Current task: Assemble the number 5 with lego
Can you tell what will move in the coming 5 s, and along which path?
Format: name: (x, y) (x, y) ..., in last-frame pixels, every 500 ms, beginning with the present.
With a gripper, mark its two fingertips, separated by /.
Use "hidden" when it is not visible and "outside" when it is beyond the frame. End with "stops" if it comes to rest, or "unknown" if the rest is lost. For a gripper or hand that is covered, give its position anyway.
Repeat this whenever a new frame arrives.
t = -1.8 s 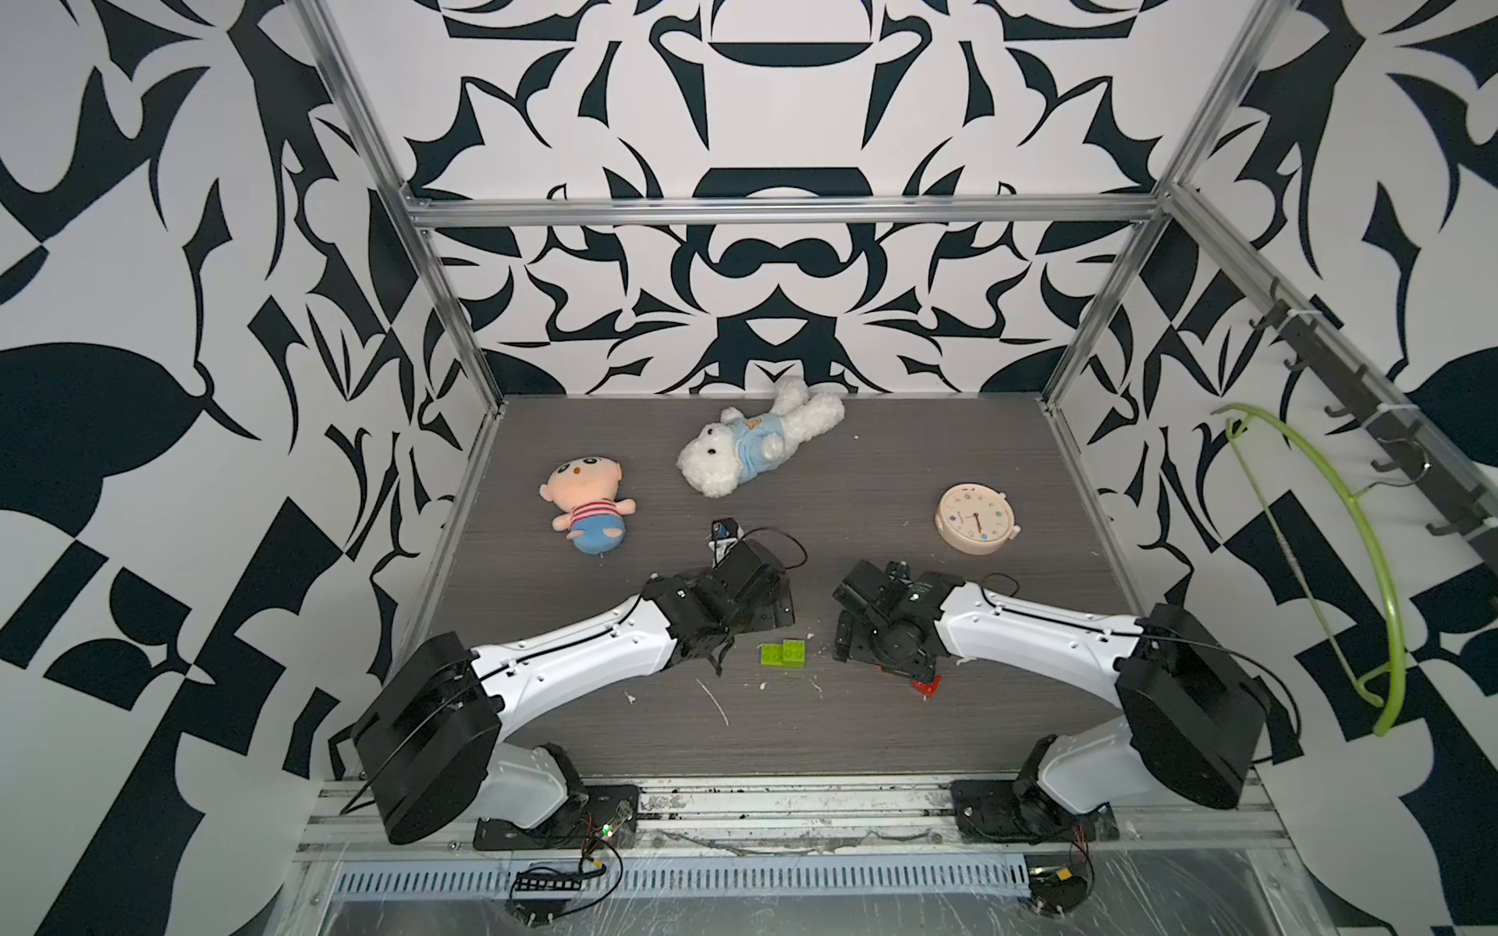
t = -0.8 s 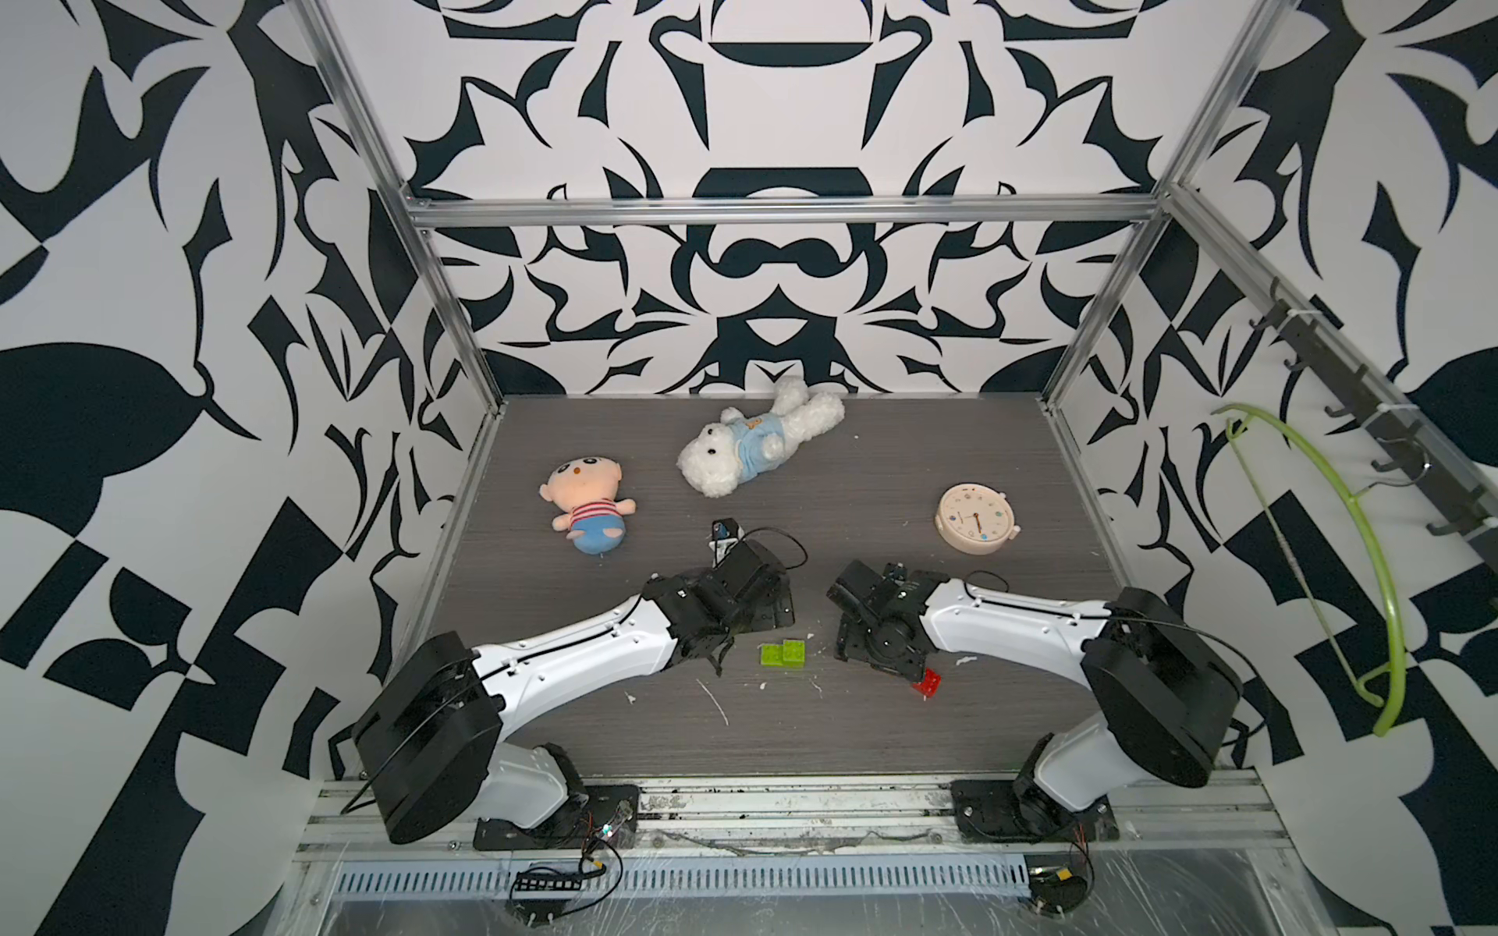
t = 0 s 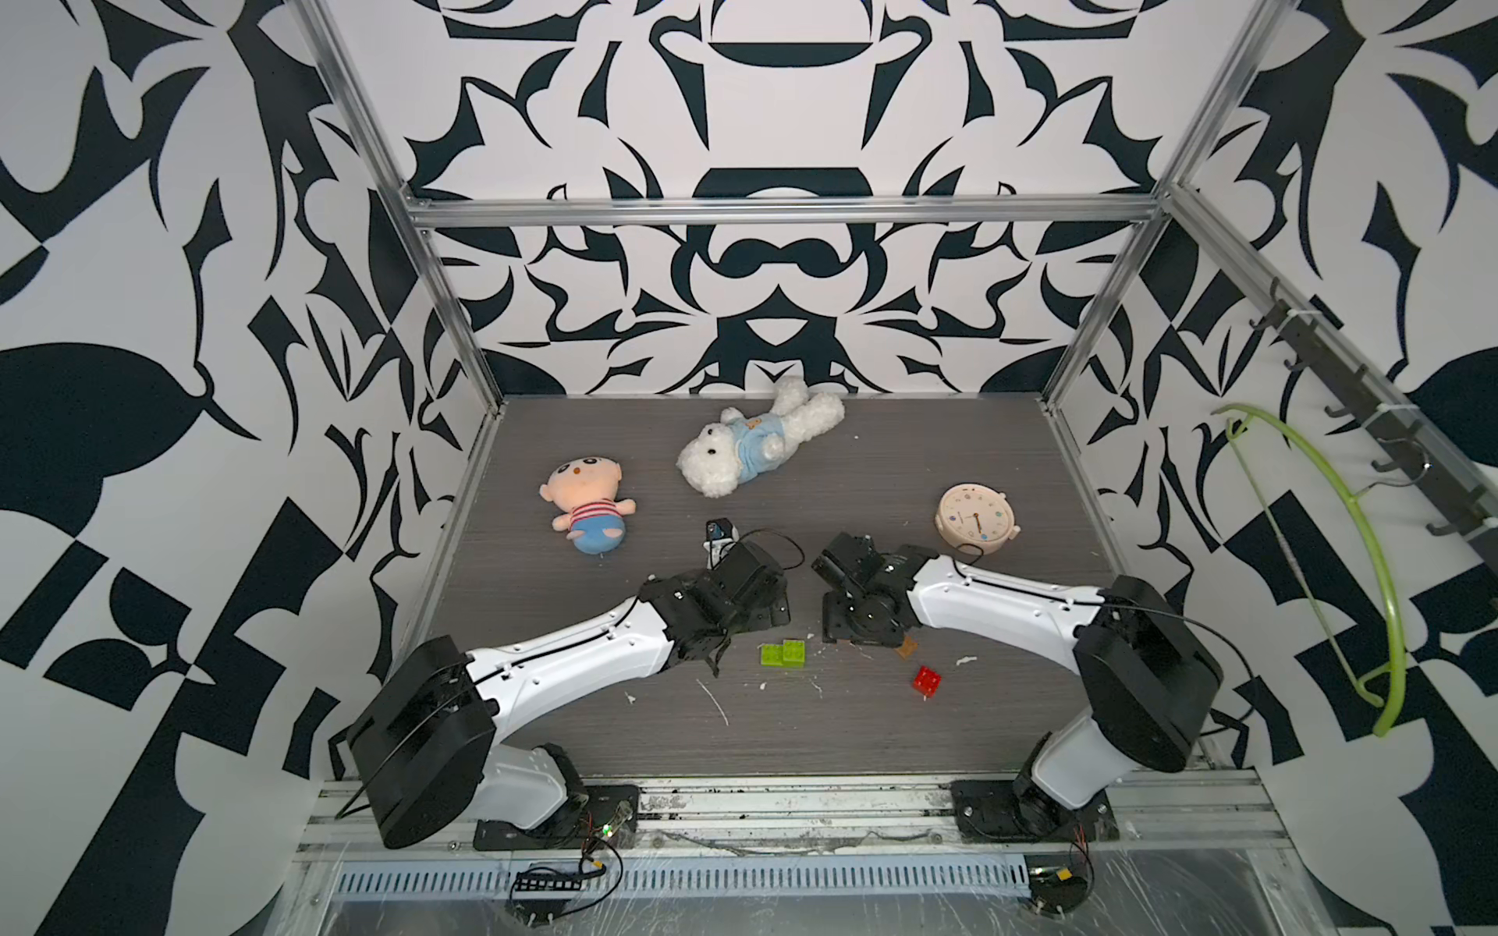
left gripper: (779, 578)/(786, 620) (772, 581)/(779, 621) (793, 583)/(798, 624) (830, 585)/(831, 630) (840, 588)/(840, 634) (844, 590)/(845, 635) (848, 591)/(850, 636) (815, 588)/(821, 629) (767, 583)/(778, 620) stops
right gripper: (826, 639)/(894, 643) (816, 641)/(887, 636) (850, 644)/(926, 648) (905, 657)/(970, 678) (908, 669)/(962, 690) (908, 669)/(956, 688) (908, 669)/(950, 686) (869, 650)/(909, 660) (816, 625)/(856, 625) stops

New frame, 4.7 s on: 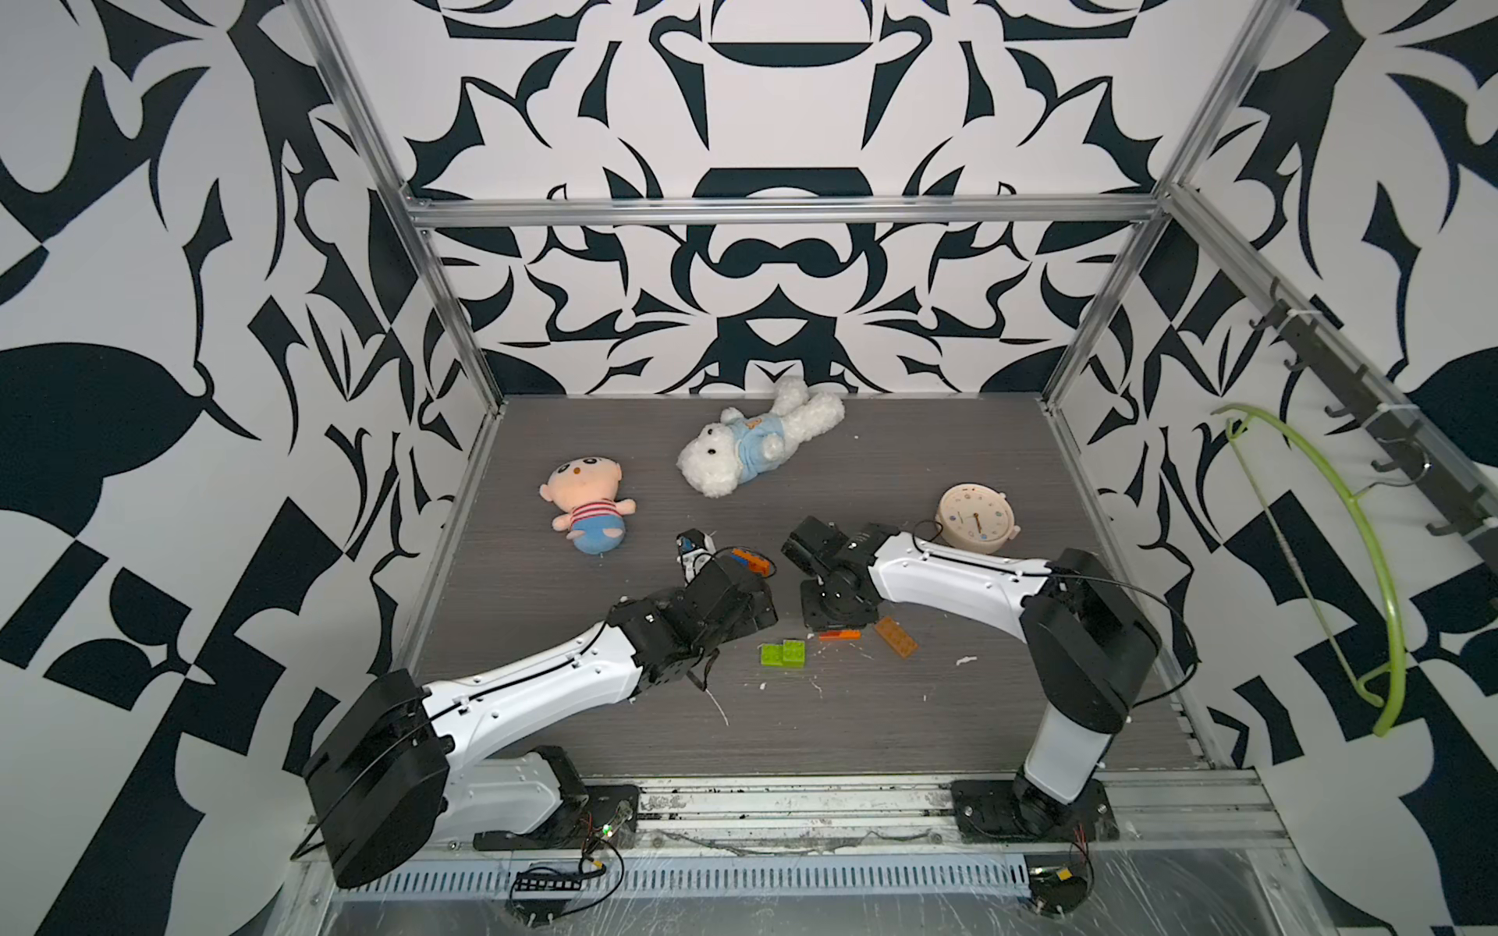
left gripper: (763, 583)/(775, 620) (763, 583)/(775, 620) (763, 585)/(775, 622) (768, 585)/(777, 622) (774, 579)/(784, 617) (805, 566)/(812, 608) (807, 561)/(814, 603) (809, 557)/(816, 599) (825, 560)/(829, 602) stops
right gripper: (810, 622)/(850, 622) (810, 622)/(850, 622) (810, 622)/(850, 622) (810, 623)/(850, 623) (809, 628)/(865, 627) (861, 643)/(925, 655) (868, 642)/(929, 658) (875, 639)/(942, 659) (878, 634)/(952, 647) (880, 632)/(943, 642) (882, 632)/(937, 641)

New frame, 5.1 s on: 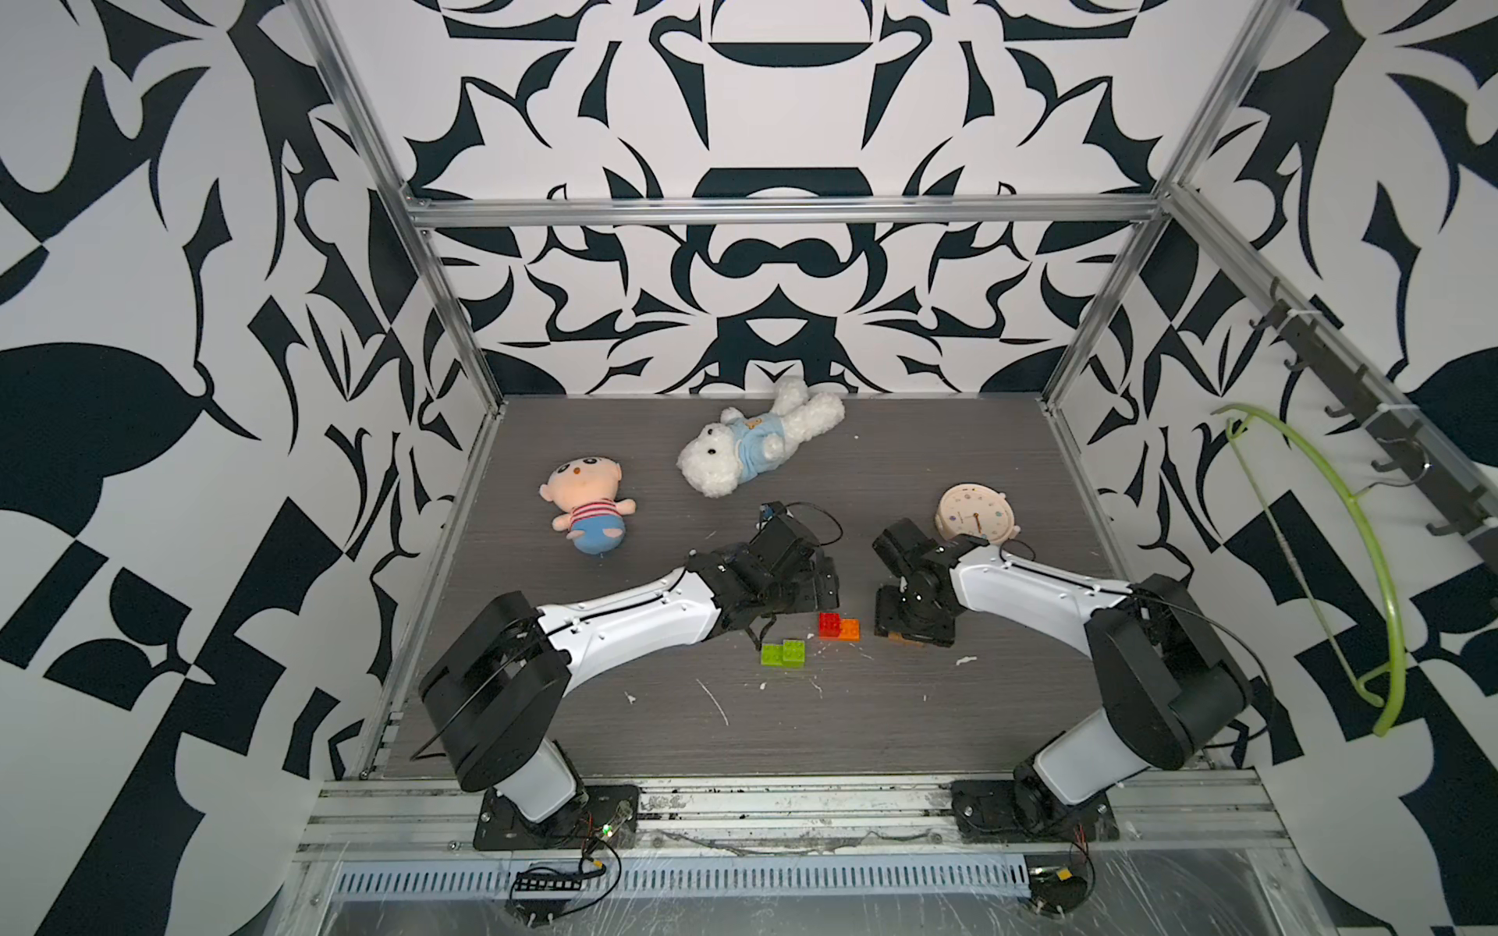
left gripper: (831, 564)/(833, 606) (824, 559)/(829, 601) (789, 570)/(798, 610) (780, 578)/(788, 618) stops
right gripper: (882, 632)/(936, 641) (885, 625)/(941, 634) (837, 616)/(893, 616) (822, 621)/(878, 621) (816, 623)/(872, 623) stops

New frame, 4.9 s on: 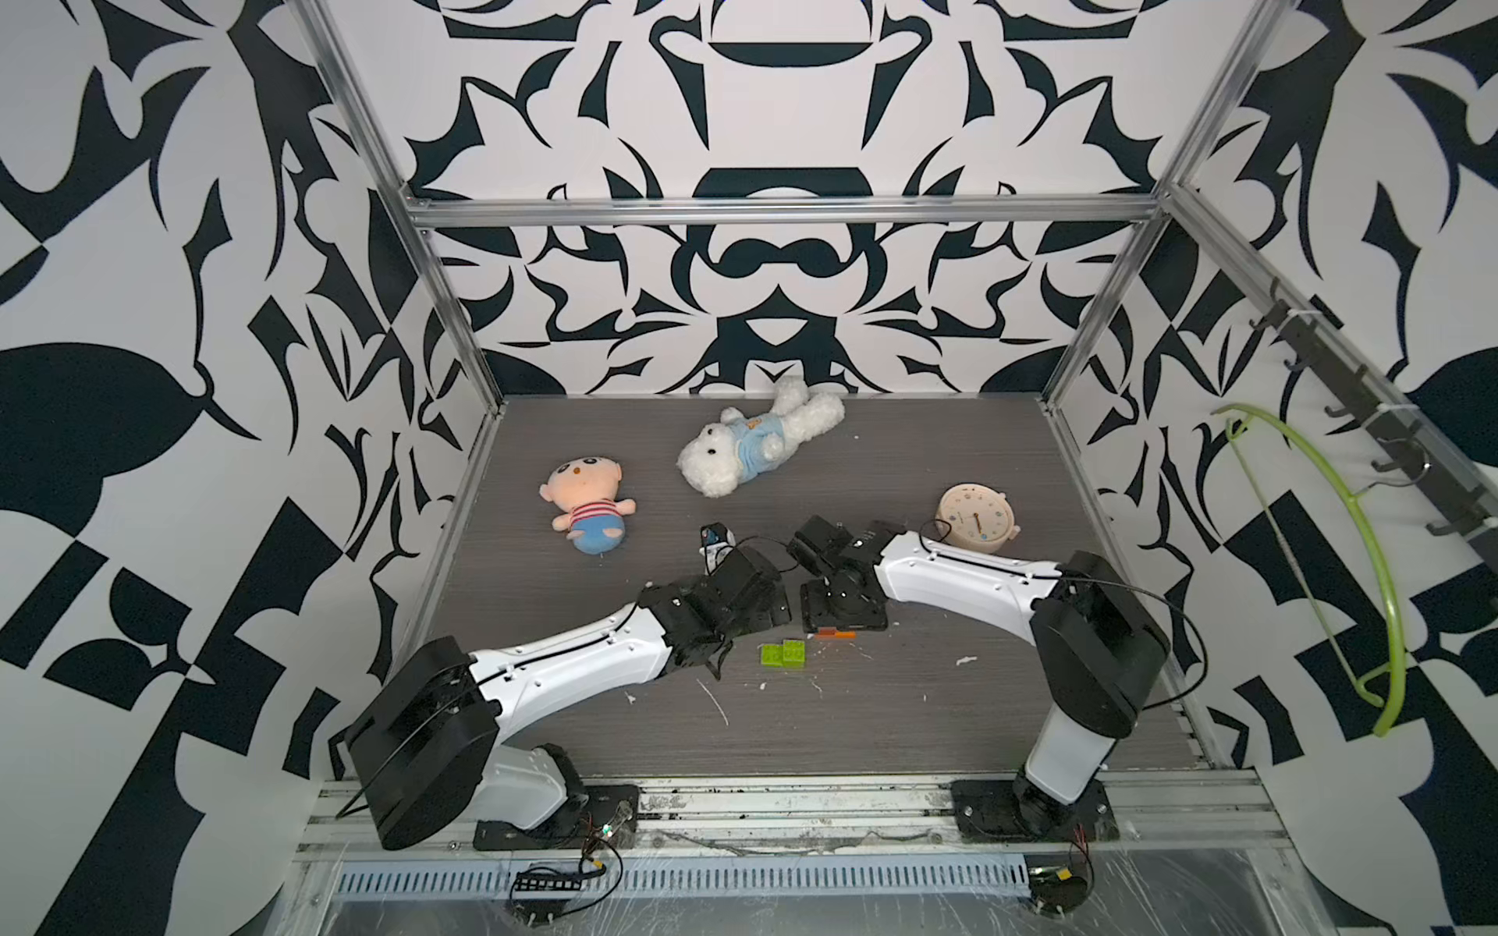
left gripper: (779, 580)/(789, 620) (779, 580)/(789, 620) (779, 580)/(789, 620) (779, 580)/(789, 620) (774, 580)/(783, 620) (738, 593)/(748, 633) (716, 601)/(727, 641) stops
right gripper: (808, 627)/(878, 625) (805, 629)/(882, 625) (808, 632)/(875, 629) (811, 632)/(872, 629) (816, 628)/(874, 626) (782, 644)/(842, 642) (759, 656)/(820, 654) stops

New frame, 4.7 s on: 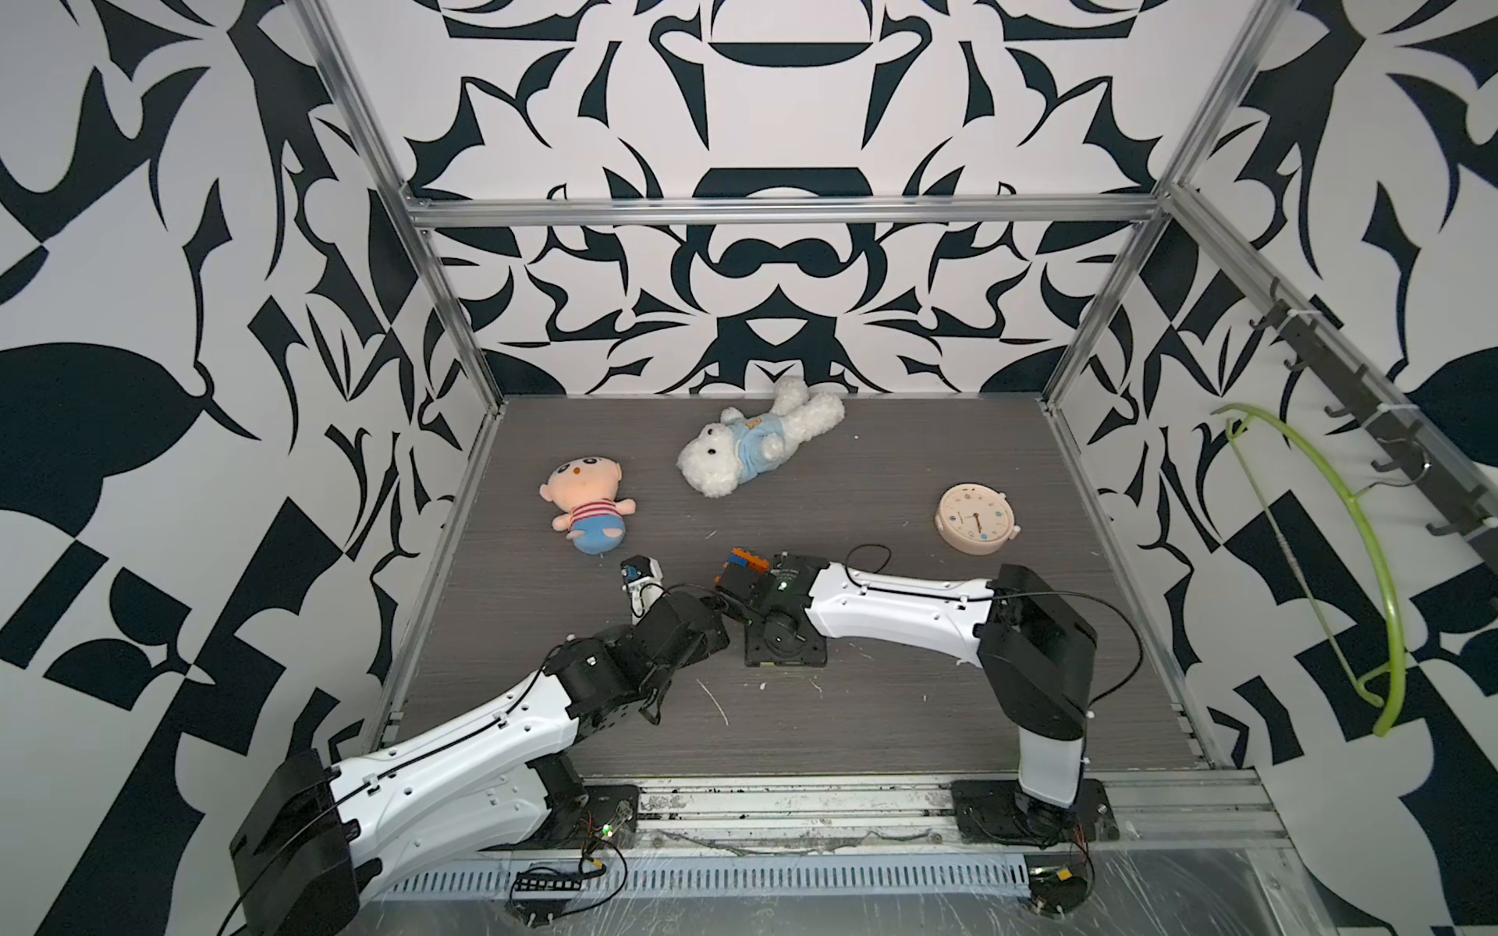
left gripper: (714, 604)/(726, 643) (714, 604)/(726, 643) (714, 604)/(726, 643) (714, 604)/(726, 644) (715, 605)/(727, 645) (716, 606)/(728, 646) (716, 606)/(728, 646) (716, 606)/(728, 646) (716, 606)/(728, 646) (725, 609)/(735, 648) (748, 615)/(754, 654)
right gripper: (754, 658)/(814, 658) (754, 658)/(814, 658) (754, 658)/(814, 658) (754, 658)/(814, 658) (754, 658)/(814, 658) (754, 658)/(814, 658) (753, 658)/(815, 658) (752, 656)/(819, 656) (753, 650)/(829, 647) (768, 651)/(837, 654) (803, 663)/(842, 686)

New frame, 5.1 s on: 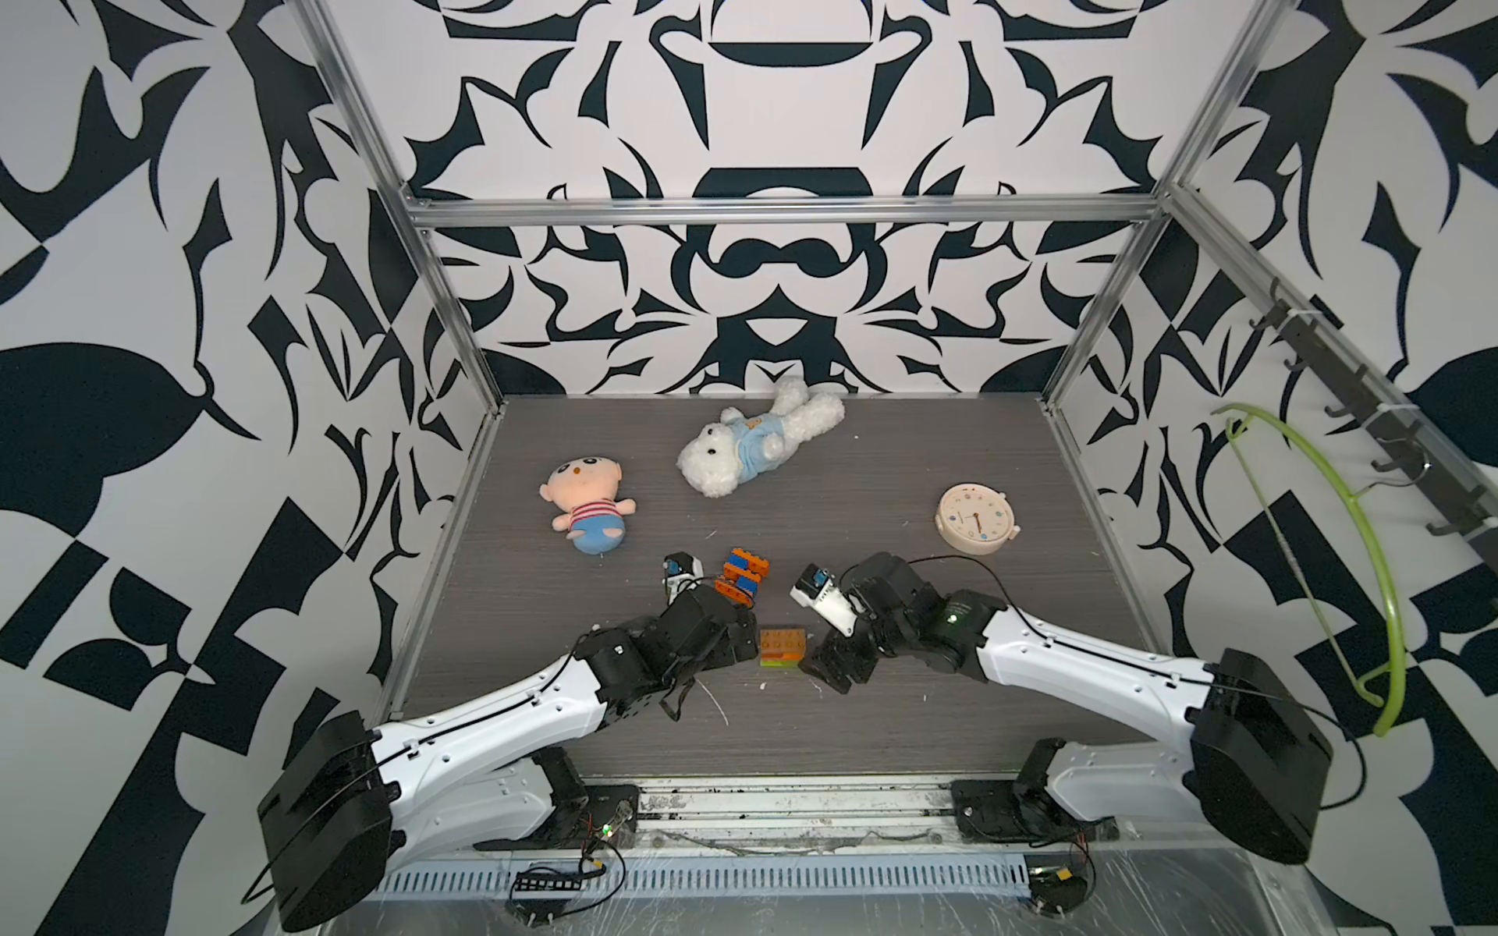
orange lego brick: (782, 651) (782, 651) (782, 651) (782, 651) (782, 651) (783, 650) (786, 638) (792, 617) (796, 610) stops
light brown lego brick: (782, 641) (782, 641) (782, 641) (782, 641) (782, 641) (784, 637) (789, 620) (796, 596) (802, 591) stops
lime green lego piece: (782, 653) (782, 653) (782, 653) (782, 653) (782, 653) (783, 656) (785, 651) (789, 631) (793, 623) stops
right gripper: (808, 665)/(843, 690) (801, 679)/(843, 695) (784, 665)/(829, 679) (785, 661)/(828, 674) (786, 660)/(826, 672) (788, 657)/(827, 667) (794, 644)/(827, 652) (801, 621)/(824, 628) (803, 612)/(822, 619) (805, 604)/(823, 612) (821, 589)/(844, 600)

